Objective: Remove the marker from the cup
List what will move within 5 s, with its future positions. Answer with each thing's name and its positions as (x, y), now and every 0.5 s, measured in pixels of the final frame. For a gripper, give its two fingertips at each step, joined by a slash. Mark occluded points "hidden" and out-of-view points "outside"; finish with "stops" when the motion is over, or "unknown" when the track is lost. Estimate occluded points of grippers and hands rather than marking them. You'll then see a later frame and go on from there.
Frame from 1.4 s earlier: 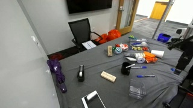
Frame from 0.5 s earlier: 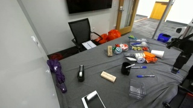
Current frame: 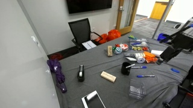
gripper: (165, 61)/(159, 64) (155, 54)/(148, 54) (149, 56)/(141, 55) (145, 64)/(136, 62) (141, 64)/(133, 62) (141, 64)/(132, 62) (141, 63)/(132, 61) (142, 63)/(133, 61) (141, 60)/(132, 57) (141, 58)/(133, 55) (142, 63)/(134, 61)

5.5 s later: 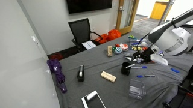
gripper: (140, 63)/(133, 60) (137, 65)/(130, 63) (136, 68)/(129, 65) (136, 68)/(129, 65) (136, 68)/(128, 65) (136, 68)/(129, 65) (136, 67)/(129, 64) (138, 66)/(131, 63) (139, 68)/(132, 64) (139, 66)/(132, 63) (138, 67)/(131, 63)

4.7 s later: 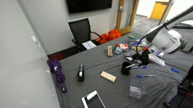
gripper: (139, 66)/(131, 63) (138, 67)/(130, 63) (137, 67)/(130, 63) (135, 67)/(130, 64) (132, 66)/(132, 65) (132, 66)/(132, 66) (132, 64)/(131, 64) (133, 61)/(129, 58) (136, 62)/(129, 59) (135, 64)/(128, 61) (132, 64)/(127, 62)

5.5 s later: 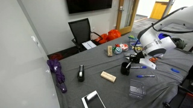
marker with black cap: (128, 66) (128, 66) (129, 66) (129, 61) (131, 57) (138, 60) (145, 63) (148, 65) (149, 67) stops
gripper: (130, 63)/(129, 63) (130, 63)/(129, 63) (131, 63)/(130, 62) (131, 58)/(130, 57) (132, 54)/(131, 53) (138, 57)/(137, 56) (143, 58)/(142, 58) (144, 60)/(144, 61) (145, 63)/(145, 64) (145, 65)/(145, 66) (145, 65)/(145, 66)

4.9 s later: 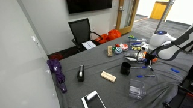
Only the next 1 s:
gripper: (145, 65)/(146, 66) (143, 65)/(143, 69) (142, 64)/(141, 70)

